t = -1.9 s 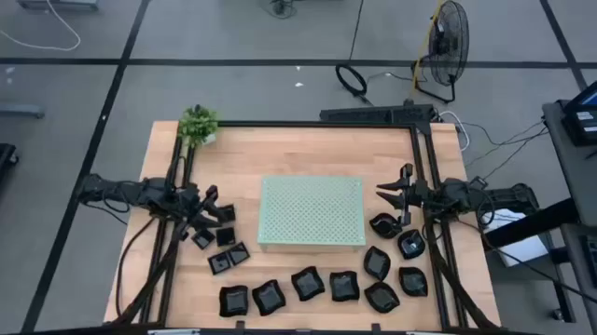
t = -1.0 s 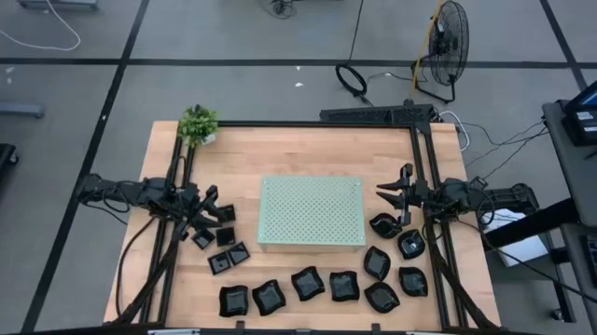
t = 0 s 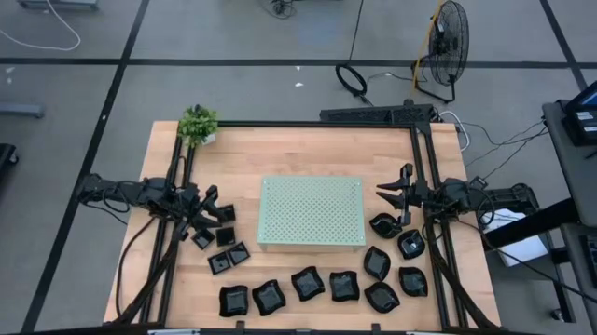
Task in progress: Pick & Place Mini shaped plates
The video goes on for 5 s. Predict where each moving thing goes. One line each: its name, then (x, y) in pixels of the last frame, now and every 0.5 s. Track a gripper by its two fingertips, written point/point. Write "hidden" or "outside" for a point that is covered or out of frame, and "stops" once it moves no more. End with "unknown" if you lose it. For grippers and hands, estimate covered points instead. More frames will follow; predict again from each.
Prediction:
robot's right gripper: (376, 193)/(377, 188) (376, 193)/(377, 188) (376, 193)/(377, 188) (377, 193)/(376, 190) (388, 188)/(387, 184) (381, 184)/(381, 174) (388, 196)/(395, 188) (387, 209)/(394, 202) (385, 217)/(391, 211) stops

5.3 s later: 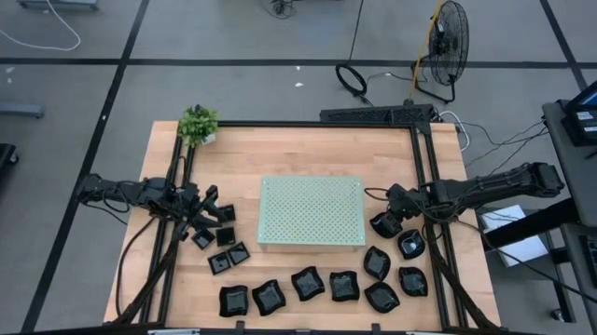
black wavy mini plate: (385, 225) (384, 223) (378, 213) (371, 196) (369, 185) (366, 178) (358, 162) (352, 167) (348, 165) (347, 178) (345, 190)
robot's right gripper: (382, 215)/(388, 210) (384, 214)/(386, 212) (379, 203)/(379, 203) (373, 182)/(373, 182) (374, 177)/(374, 177) (381, 164)/(381, 164) (365, 156)/(365, 156) (363, 158)/(363, 158) (354, 150)/(354, 150) (352, 172)/(352, 172) (349, 175)/(349, 175)

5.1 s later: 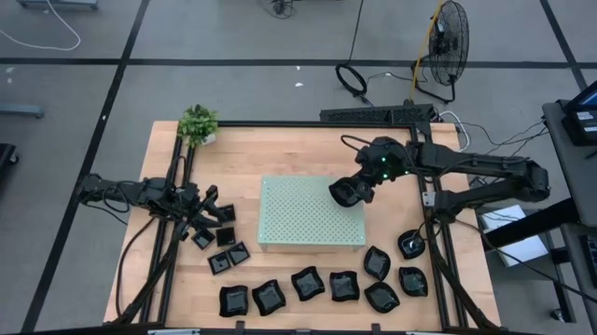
black wavy mini plate: (411, 244) (411, 244) (411, 244) (411, 244) (411, 244) (411, 244) (410, 244) (408, 244) (407, 243) (404, 237) (393, 214)
robot's right gripper: (349, 178)/(349, 178) (347, 180)/(347, 179) (346, 178)/(347, 176) (355, 216)/(355, 208) (394, 236)/(396, 232) (399, 246)/(403, 242) (397, 251)/(400, 248) (398, 253)/(401, 249) (399, 252)/(402, 249) (399, 249)/(399, 249) (385, 229)/(385, 229)

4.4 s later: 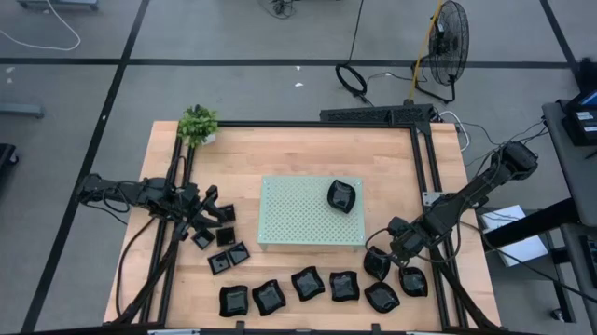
black wavy mini plate: (406, 242) (395, 218) (384, 195) (380, 173) (373, 168) (361, 172) (349, 175) (339, 176) (332, 173) (336, 185) (340, 194)
robot's right gripper: (400, 250)/(400, 250) (388, 234)/(388, 234) (377, 207)/(377, 207) (378, 178)/(378, 178) (358, 177)/(358, 177) (355, 187)/(355, 187) (346, 188)/(346, 188) (335, 204)/(335, 204) (330, 182)/(330, 182) (328, 191)/(328, 191) (334, 201)/(334, 201)

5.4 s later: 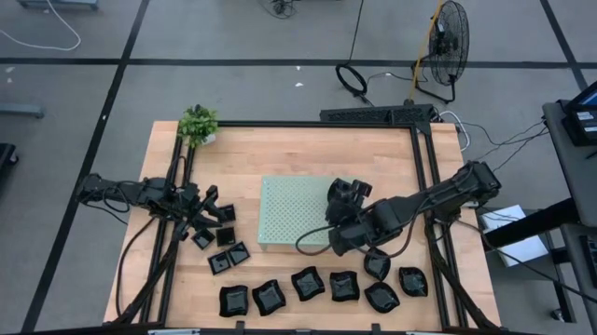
black wavy mini plate: (413, 281) (413, 281) (413, 281) (413, 281) (413, 281) (413, 281) (413, 281) (413, 281) (408, 280) (403, 274) (399, 255)
robot's right gripper: (336, 202)/(336, 202) (336, 206)/(336, 206) (336, 206)/(336, 206) (336, 208)/(337, 205) (336, 212)/(338, 207) (376, 244)/(378, 239) (408, 257)/(412, 251) (407, 270)/(410, 266) (409, 274)/(411, 271) (409, 265)/(410, 264) (405, 250)/(405, 250)

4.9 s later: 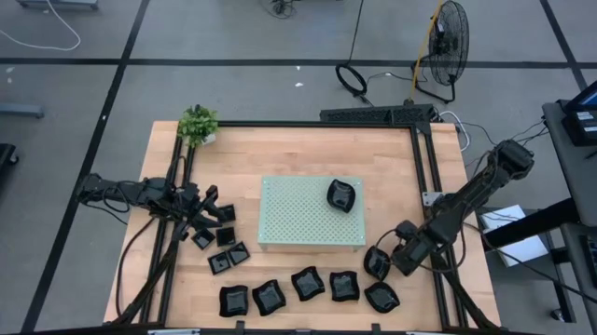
black wavy mini plate: (403, 259) (386, 239) (377, 221) (375, 202) (376, 181) (374, 166) (362, 162) (348, 160) (334, 157) (334, 174) (332, 181)
robot's right gripper: (407, 253)/(408, 253) (396, 234)/(396, 234) (384, 210)/(384, 210) (383, 194)/(383, 194) (388, 178)/(388, 178) (388, 162)/(388, 162) (390, 153)/(390, 153) (360, 139)/(360, 139) (350, 144)/(350, 144) (348, 154)/(348, 154) (343, 172)/(343, 172)

